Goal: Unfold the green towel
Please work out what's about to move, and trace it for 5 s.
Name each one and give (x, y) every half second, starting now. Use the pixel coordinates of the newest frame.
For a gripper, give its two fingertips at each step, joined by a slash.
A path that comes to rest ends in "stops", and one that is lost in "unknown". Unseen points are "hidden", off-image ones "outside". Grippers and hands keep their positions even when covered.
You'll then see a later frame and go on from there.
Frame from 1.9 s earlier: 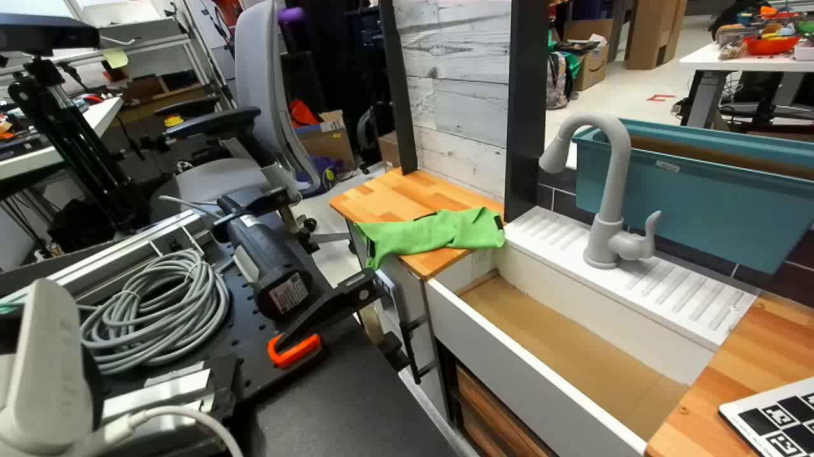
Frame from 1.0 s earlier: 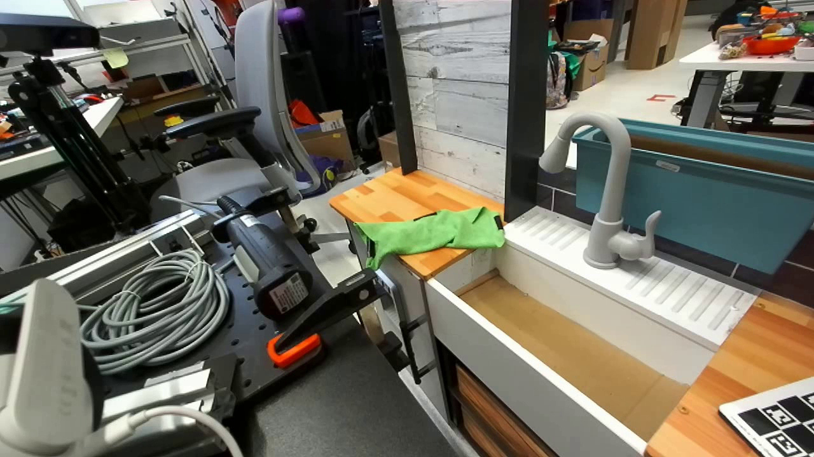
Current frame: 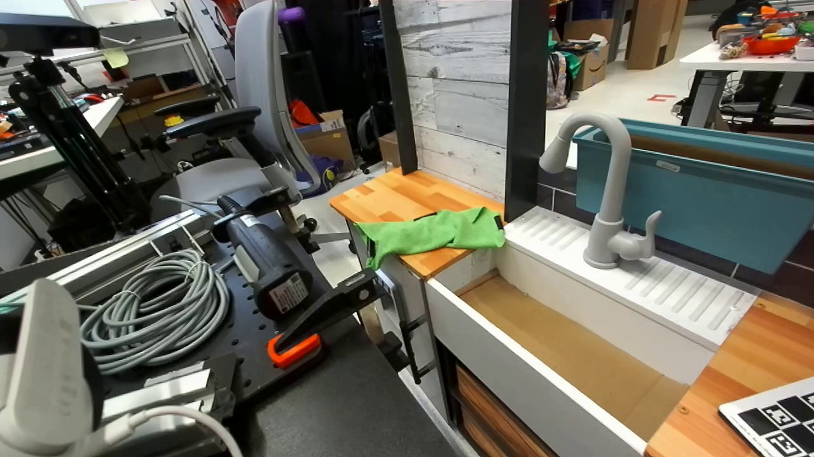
gripper: outside (376, 27)/(362, 14) (403, 99)/(389, 78) (410, 107)/(397, 85) (418, 167)/(409, 142) (425, 195)/(418, 171) (437, 207)/(430, 183) (444, 214)/(438, 195) (443, 211)/(442, 206) (438, 214)/(437, 207) (435, 208)/(429, 189)

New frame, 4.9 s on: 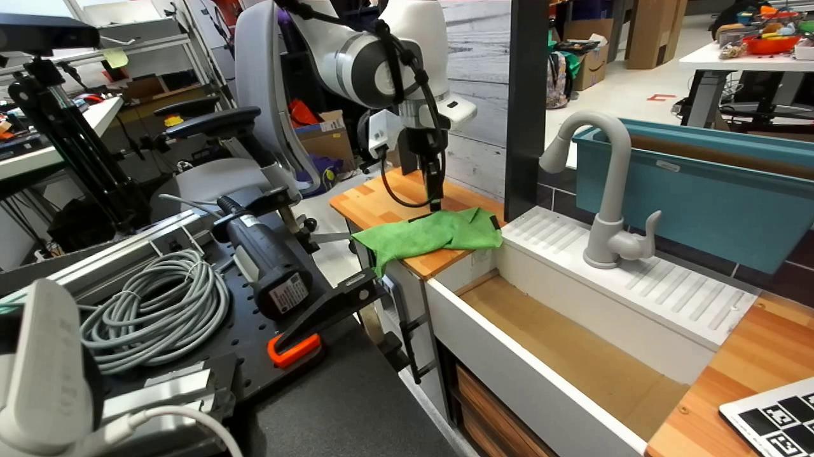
green towel: (426, 236) (426, 236) (426, 236) (426, 236) (427, 235) (422, 227) (410, 207) (413, 210) (414, 227) (414, 243) (417, 246)
gripper: (435, 209)/(430, 192) (431, 198)/(425, 176) (430, 211)/(424, 189) (433, 221)/(428, 206) (434, 224)/(434, 222) (431, 215)/(430, 215) (420, 177)/(419, 176) (426, 173)/(425, 172) (432, 219)/(432, 218) (433, 250)/(426, 237) (434, 240)/(417, 216)

